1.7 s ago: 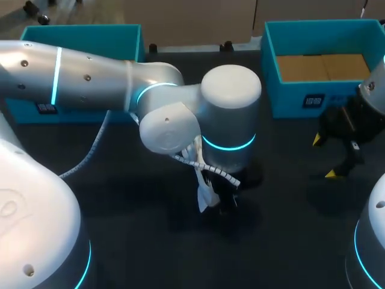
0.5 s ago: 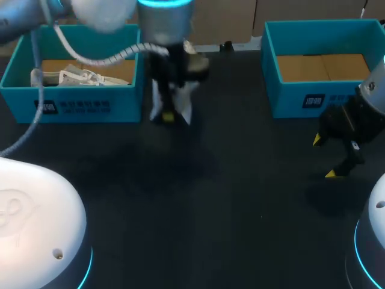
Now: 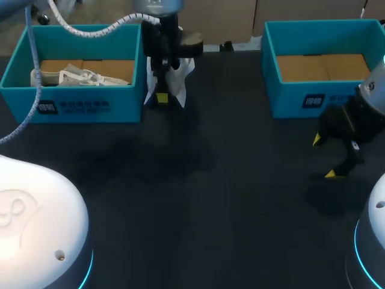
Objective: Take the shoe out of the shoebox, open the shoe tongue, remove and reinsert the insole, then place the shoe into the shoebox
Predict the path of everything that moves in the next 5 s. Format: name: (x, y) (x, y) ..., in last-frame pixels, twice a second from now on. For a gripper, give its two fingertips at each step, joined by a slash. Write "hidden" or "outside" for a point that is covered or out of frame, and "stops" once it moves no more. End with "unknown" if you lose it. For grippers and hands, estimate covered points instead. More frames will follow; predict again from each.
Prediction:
beige and white sneaker: (170, 66) (146, 34) (121, 14) (94, 4) (73, 6) (68, 10) (77, 11) (78, 13) (74, 25) (74, 34) (76, 33)
robot's left gripper: (164, 97)/(163, 101) (146, 61)/(146, 64) (116, 30)/(116, 33) (94, 10)/(94, 13) (70, 15)/(70, 18) (45, 24)/(43, 26) (42, 22)/(37, 24) (29, 18)/(23, 19) (26, 27)/(20, 27) (25, 36)/(19, 36) (31, 33)/(25, 33)

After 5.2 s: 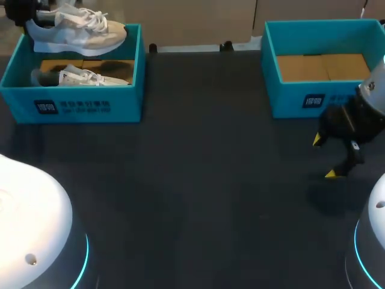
beige and white sneaker: (77, 32) (81, 42) (86, 50) (89, 55) (90, 59) stops
robot's left gripper: (31, 32)/(25, 32) (36, 41)/(31, 41) (42, 49)/(37, 49) (46, 55)/(41, 54) (48, 60)/(43, 59) (50, 62)/(45, 62) (54, 61)/(40, 60) (58, 45)/(31, 44) (48, 34)/(20, 34) (43, 45)/(13, 43) (38, 49)/(7, 46)

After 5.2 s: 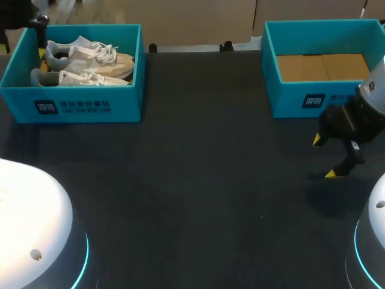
white sneaker with black logo: (80, 86) (80, 86) (80, 86) (80, 86) (80, 86) (80, 86) (80, 80) (76, 69) (72, 57) (72, 39) (72, 30)
robot's left gripper: (39, 55)/(8, 52) (43, 75)/(13, 71) (49, 80)/(20, 78) (52, 83)/(23, 82) (53, 87)/(26, 87) (47, 91)/(29, 91) (40, 92)/(34, 92) (33, 85)/(27, 85) (25, 63)/(19, 63) (20, 43)/(14, 43) (17, 27)/(10, 26)

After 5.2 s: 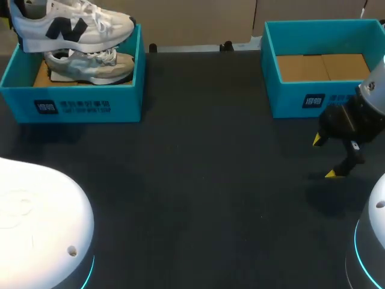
white sneaker with black logo: (72, 27) (77, 32) (108, 73) (116, 85) (144, 120) (172, 155) (195, 179) (207, 186) (221, 192) (235, 197) (237, 198)
robot's left gripper: (17, 28)/(11, 27) (15, 32)/(8, 32) (49, 85)/(42, 84) (50, 91)/(42, 90) (97, 145)/(90, 145) (109, 155)/(102, 154) (133, 173)/(126, 172) (142, 173)/(136, 172) (161, 183)/(155, 182) (177, 189)/(171, 188) (179, 192)/(173, 191)

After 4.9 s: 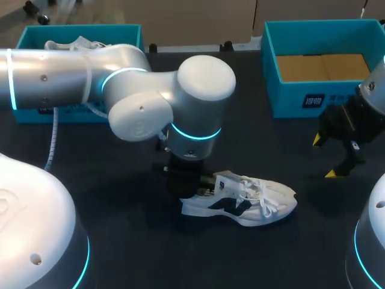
robot's left gripper: (179, 192)/(173, 191) (179, 193)/(173, 192) (202, 187)/(172, 186) (188, 170)/(153, 181) (177, 164)/(145, 181) (162, 159)/(139, 184) (158, 170)/(145, 194) (147, 175)/(140, 197) (144, 177)/(138, 203) (144, 177)/(140, 204) (158, 180)/(155, 206)

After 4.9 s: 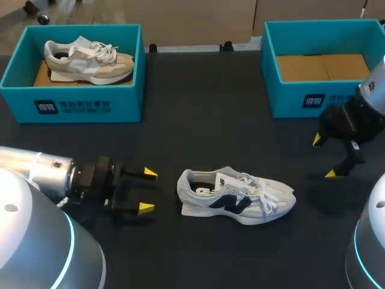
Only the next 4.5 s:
robot's left gripper: (155, 179)/(153, 206) (160, 180)/(157, 206) (165, 182)/(162, 209) (175, 179)/(172, 205) (181, 180)/(177, 206) (184, 181)/(180, 208) (189, 180)/(185, 206) (193, 180)/(189, 206) (198, 181)/(195, 208) (203, 183)/(200, 209)

